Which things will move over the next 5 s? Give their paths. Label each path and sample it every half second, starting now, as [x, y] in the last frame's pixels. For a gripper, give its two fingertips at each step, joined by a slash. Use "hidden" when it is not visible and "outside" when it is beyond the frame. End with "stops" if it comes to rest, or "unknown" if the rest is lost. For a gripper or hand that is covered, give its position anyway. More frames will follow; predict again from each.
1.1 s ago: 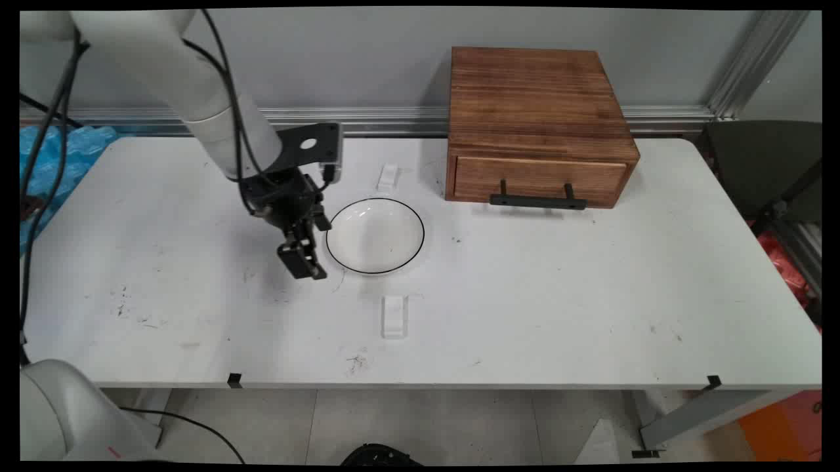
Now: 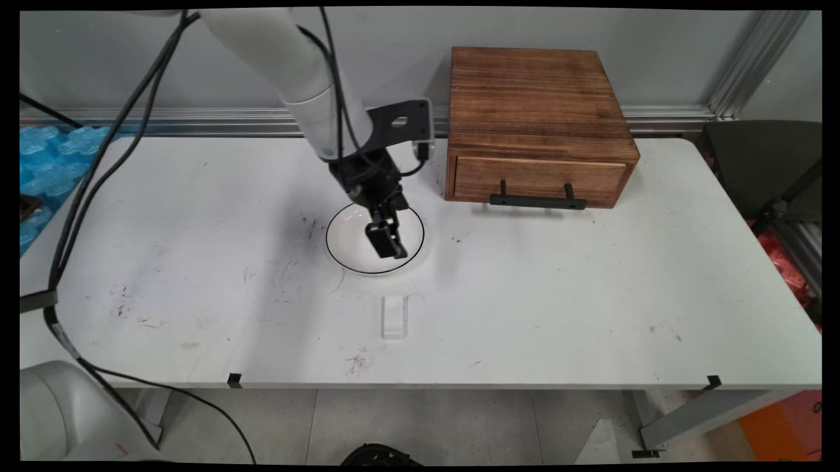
wooden drawer with black handle: [533, 142] [533, 142] [533, 142] [533, 142] [533, 142] [533, 142] [533, 143] [533, 145] [534, 151] [536, 160] [537, 165]
black robot gripper: [399, 254]/[403, 207] [440, 241]/[440, 194] [484, 226]/[480, 180] [510, 226]/[506, 180] [527, 227]/[523, 182] [534, 231]/[529, 186] [535, 238]/[530, 193] [535, 245]/[530, 199] [538, 256]/[532, 210] [545, 269]/[537, 222] [550, 275]/[541, 227]

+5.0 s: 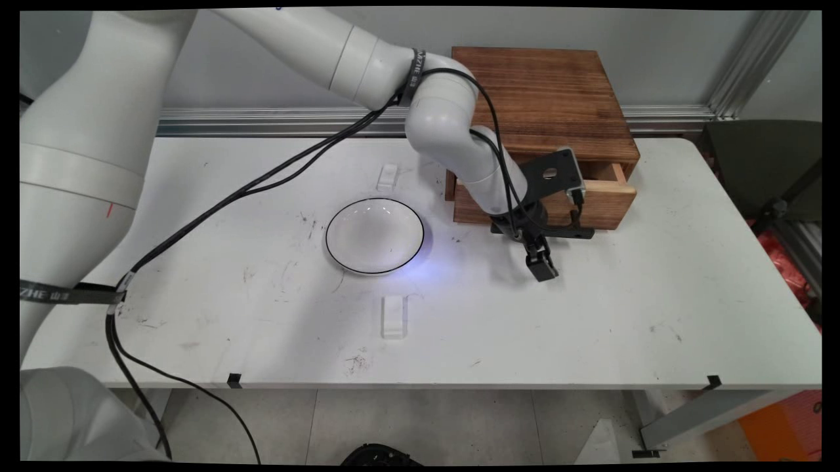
wooden drawer with black handle: [537, 165] [537, 169] [538, 173] [538, 178] [539, 186] [541, 195] [543, 205] [545, 216] [546, 226] [547, 232] [549, 240]
metal fork: hidden hidden hidden hidden [529, 164] [530, 170] [532, 179] [534, 188] [535, 197] [537, 203] [538, 211]
metal table knife: hidden hidden hidden hidden hidden [547, 210] [549, 220] [551, 231] [554, 241] [555, 249] [557, 257]
black robot gripper: [550, 275]/[541, 227] [549, 282]/[541, 232] [549, 288]/[541, 238] [549, 295]/[541, 243] [550, 307]/[541, 254] [551, 319]/[542, 265] [551, 336]/[542, 280] [550, 353]/[542, 294] [549, 367]/[541, 306] [550, 378]/[542, 316] [552, 391]/[542, 326]

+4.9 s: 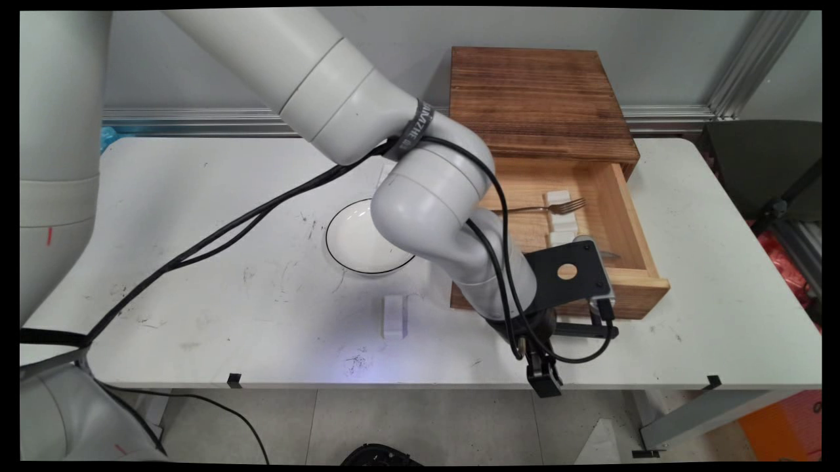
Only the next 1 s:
black robot gripper: [551, 389]/[542, 325] [554, 401]/[545, 335] [559, 410]/[550, 344]

